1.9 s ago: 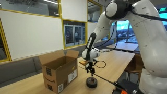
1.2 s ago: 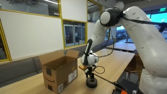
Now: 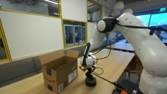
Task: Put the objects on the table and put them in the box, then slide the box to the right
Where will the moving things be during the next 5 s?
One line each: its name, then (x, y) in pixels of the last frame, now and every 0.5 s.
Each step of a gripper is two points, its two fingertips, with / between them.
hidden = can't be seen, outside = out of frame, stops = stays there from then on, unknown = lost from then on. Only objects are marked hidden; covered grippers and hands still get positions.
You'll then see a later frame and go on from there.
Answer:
black tape roll: (91, 82) (91, 75) (92, 69) (92, 60) (89, 52) (82, 45) (75, 43) (69, 48) (65, 56) (67, 58) hidden
gripper: (89, 81)/(88, 80) (89, 78)/(88, 77) (90, 69)/(88, 68) (90, 60)/(89, 59) (88, 51)/(86, 50) (80, 44)/(78, 43) (72, 40)/(71, 38) (64, 47)/(63, 45) (62, 54)/(60, 53) (64, 58)/(63, 56) (66, 62)/(64, 61)

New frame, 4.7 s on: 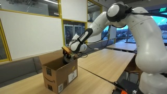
open cardboard box: (60, 72) (65, 73) (70, 74) (73, 73) (75, 72) (76, 72) (79, 71) (83, 70) (87, 68) (90, 67) (90, 67)
gripper: (65, 59)/(64, 57) (68, 66)/(65, 65) (74, 70)/(71, 69) (79, 67)/(76, 67) (84, 64)/(80, 64) (88, 62)/(81, 63) (92, 63)/(85, 64) (96, 64)/(90, 65) (99, 62)/(94, 64) (100, 58)/(95, 59) (95, 50)/(90, 50)

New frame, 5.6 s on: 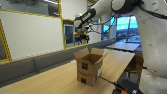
open cardboard box: (90, 67) (90, 67) (90, 67) (90, 67) (90, 67) (90, 67) (90, 67) (91, 66) (93, 64) (96, 62) (98, 60)
gripper: (88, 43)/(82, 43) (80, 43)/(73, 43) (74, 47)/(66, 47) (75, 55)/(66, 56) (78, 63)/(69, 65) (81, 72)/(71, 74) (85, 81)/(76, 83) (89, 82)/(82, 84) (91, 79)/(84, 80) (94, 74)/(88, 75) (97, 69)/(92, 70)

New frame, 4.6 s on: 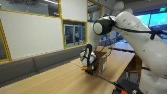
open cardboard box: (96, 62) (98, 60) (100, 59) (101, 57) stops
gripper: (95, 73)/(89, 74) (98, 69)/(92, 69) (100, 65)/(95, 65) (100, 60)/(95, 60) (93, 54)/(88, 53) (92, 47)/(85, 48) (97, 40)/(89, 41) (99, 34)/(90, 36) (106, 32)/(95, 33) (112, 34)/(100, 35) (116, 39)/(104, 42)

